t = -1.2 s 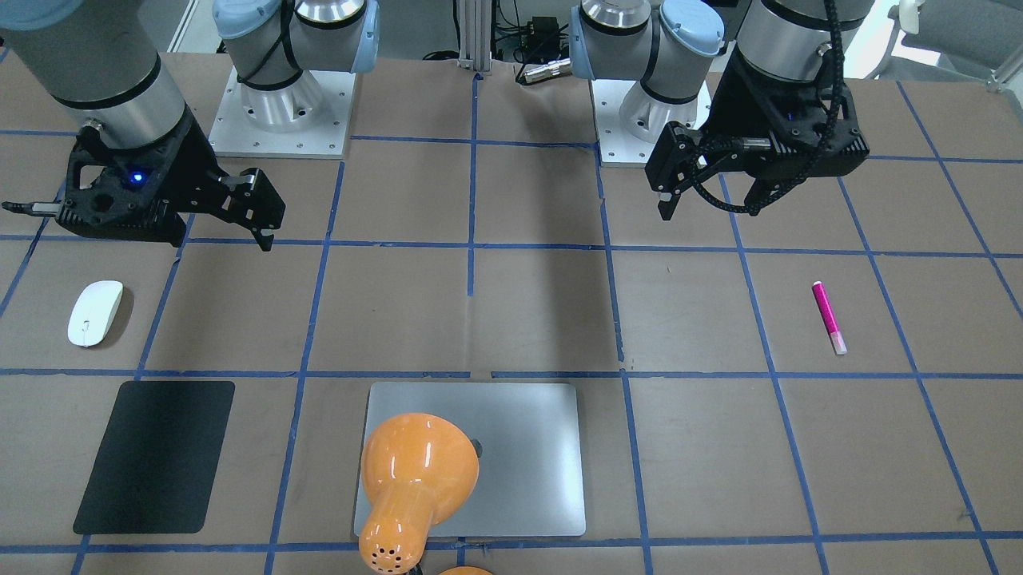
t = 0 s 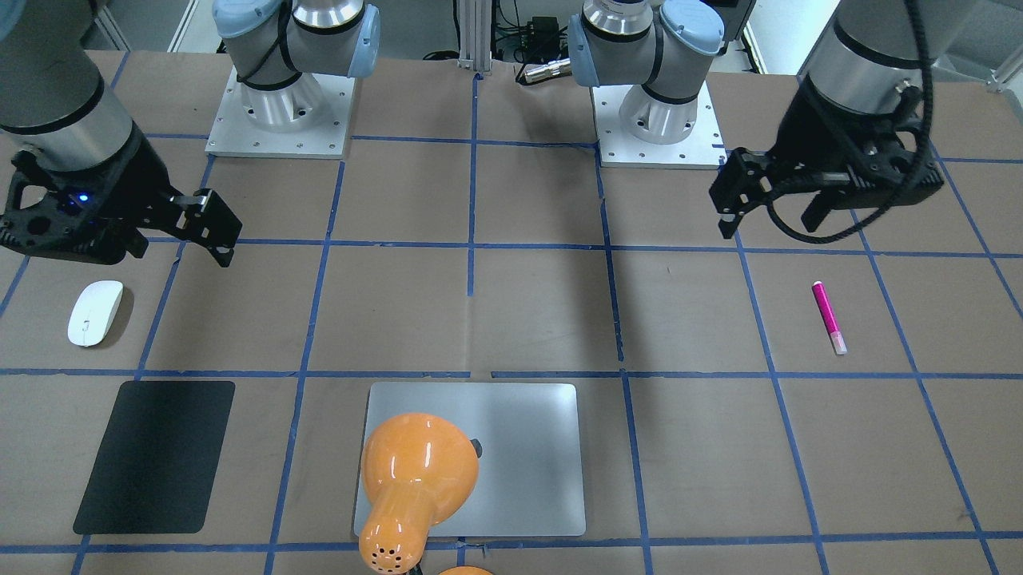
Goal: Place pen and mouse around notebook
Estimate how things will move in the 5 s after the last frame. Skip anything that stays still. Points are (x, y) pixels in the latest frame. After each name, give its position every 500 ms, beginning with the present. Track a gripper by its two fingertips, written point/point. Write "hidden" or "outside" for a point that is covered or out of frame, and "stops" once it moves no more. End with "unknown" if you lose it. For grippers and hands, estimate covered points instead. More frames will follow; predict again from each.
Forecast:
white computer mouse: (94, 313) (94, 313) (94, 313) (94, 313) (97, 316) (95, 319) (75, 332) (119, 382) (162, 432) (172, 437) (173, 438)
pink pen: (828, 318) (828, 318) (828, 318) (828, 318) (830, 318) (832, 318) (831, 319) (799, 328) (767, 337) (623, 334) (510, 308)
robot's left gripper: (798, 227)/(723, 233) (880, 291)/(819, 294) (848, 323)/(796, 319) (857, 313)/(808, 310) (843, 319)/(813, 318) (838, 320)/(817, 320) (835, 320)/(824, 321) (836, 320)/(827, 321) (779, 335)/(772, 340) (626, 337)/(622, 345) (505, 305)/(502, 313)
robot's right gripper: (228, 260)/(150, 252) (135, 267)/(59, 252) (136, 306)/(72, 297) (131, 309)/(72, 302) (130, 309)/(72, 303) (129, 313)/(89, 309) (96, 326)/(55, 323) (152, 402)/(110, 402) (192, 426)/(151, 427) (196, 429)/(133, 430) (187, 425)/(120, 426)

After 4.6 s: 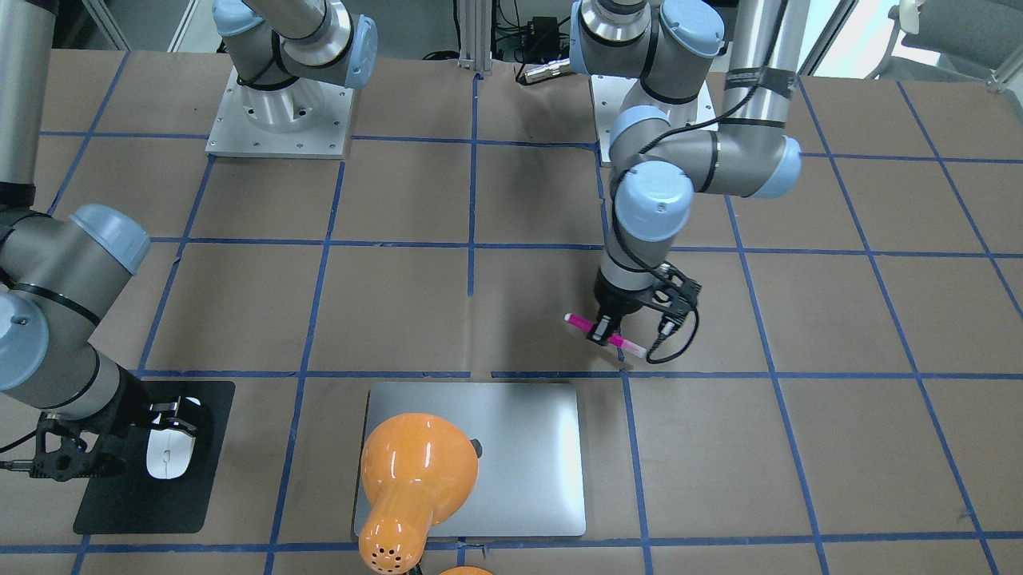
pink pen: (604, 334) (497, 304) (481, 304) stops
robot's left gripper: (608, 334)/(604, 342) (497, 302)/(494, 310) (475, 300)/(473, 308) (478, 297)/(474, 316) (516, 270)/(485, 310) (601, 230)/(543, 251) (693, 202)/(620, 204) (724, 199)/(649, 199) stops
robot's right gripper: (196, 429)/(132, 430) (184, 424)/(117, 425) (162, 398)/(86, 399) (224, 314)/(142, 310) (229, 243)/(144, 238) (227, 237)/(141, 231) (231, 231)/(145, 225) (238, 226)/(154, 218) (271, 218)/(189, 210) stops

